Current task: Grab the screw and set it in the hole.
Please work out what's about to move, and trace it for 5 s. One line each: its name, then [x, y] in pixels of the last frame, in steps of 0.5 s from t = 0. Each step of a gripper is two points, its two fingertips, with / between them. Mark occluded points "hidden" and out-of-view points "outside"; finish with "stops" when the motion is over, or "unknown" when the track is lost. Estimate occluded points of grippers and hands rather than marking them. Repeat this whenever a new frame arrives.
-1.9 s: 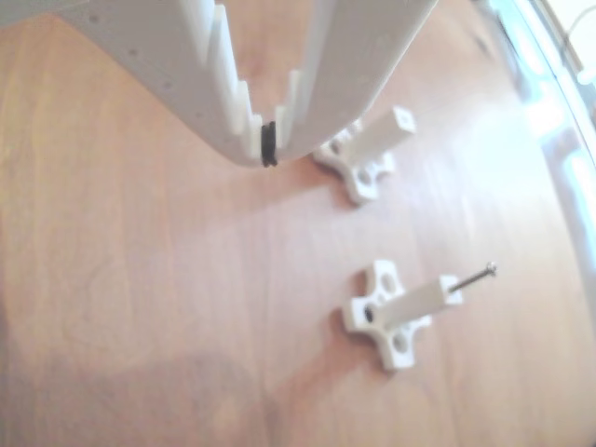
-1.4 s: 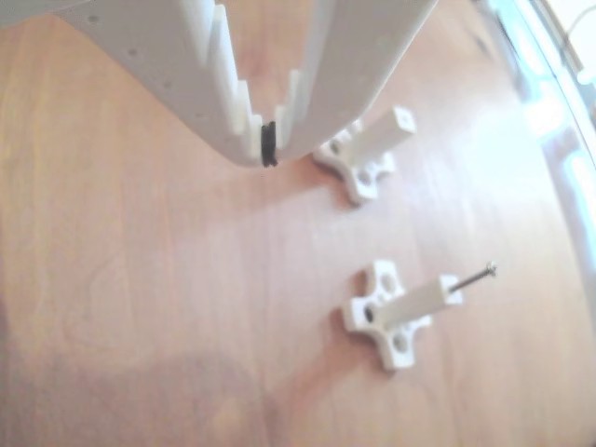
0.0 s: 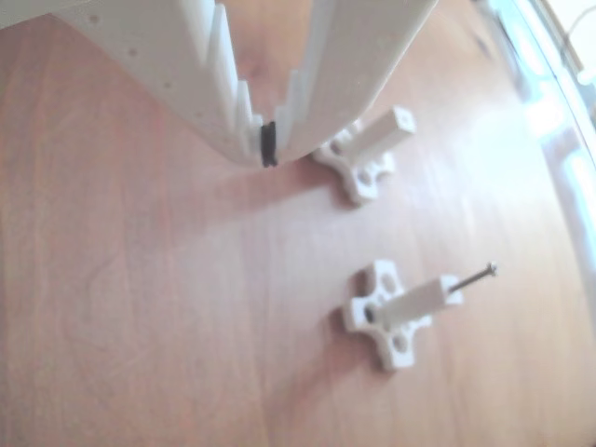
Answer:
silver screw: [473, 278] [478, 271] [455, 269] [402, 283] [377, 285] [347, 269] [326, 241] [311, 218] [296, 195] [301, 203] [294, 183]
white gripper: [265, 156]/[273, 156] [265, 156]/[273, 156] [265, 156]/[273, 156] [266, 158]/[273, 158] [267, 159]/[278, 159] [267, 159]/[291, 159] [267, 159]/[306, 159] [267, 158]/[319, 159] [267, 157]/[332, 159] [267, 158]/[342, 160] [267, 157]/[342, 159]

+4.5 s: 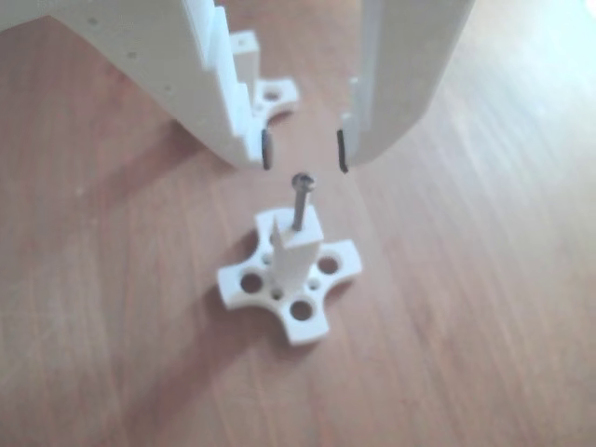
silver screw: [301, 203] [294, 183] [297, 163] [292, 159] [291, 159] [283, 155] [280, 155] [277, 156] stops
white gripper: [267, 158]/[342, 160] [267, 157]/[342, 159] [267, 157]/[343, 159] [267, 157]/[343, 159] [267, 157]/[341, 159] [267, 157]/[330, 159] [267, 157]/[311, 159] [267, 157]/[286, 157] stops

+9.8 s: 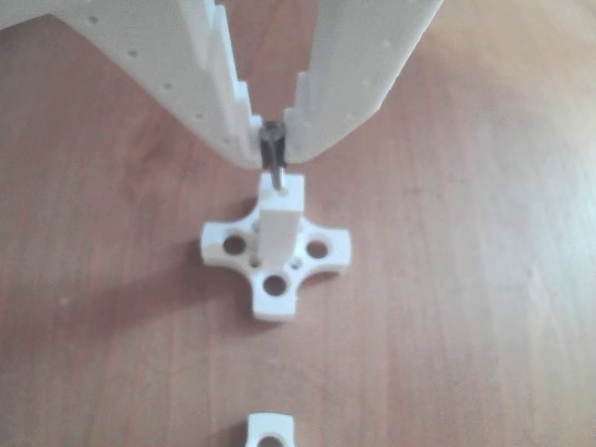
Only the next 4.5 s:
silver screw: [276, 156] [276, 156] [275, 155] [285, 149] [332, 138] [327, 160] [373, 147] [431, 119] [443, 111] [425, 120]
white gripper: [266, 157]/[283, 156] [266, 157]/[283, 156] [266, 157]/[283, 156] [267, 156]/[324, 158] [267, 157]/[416, 157] [268, 158]/[438, 155] [266, 156]/[335, 155] [265, 156]/[273, 156] stops

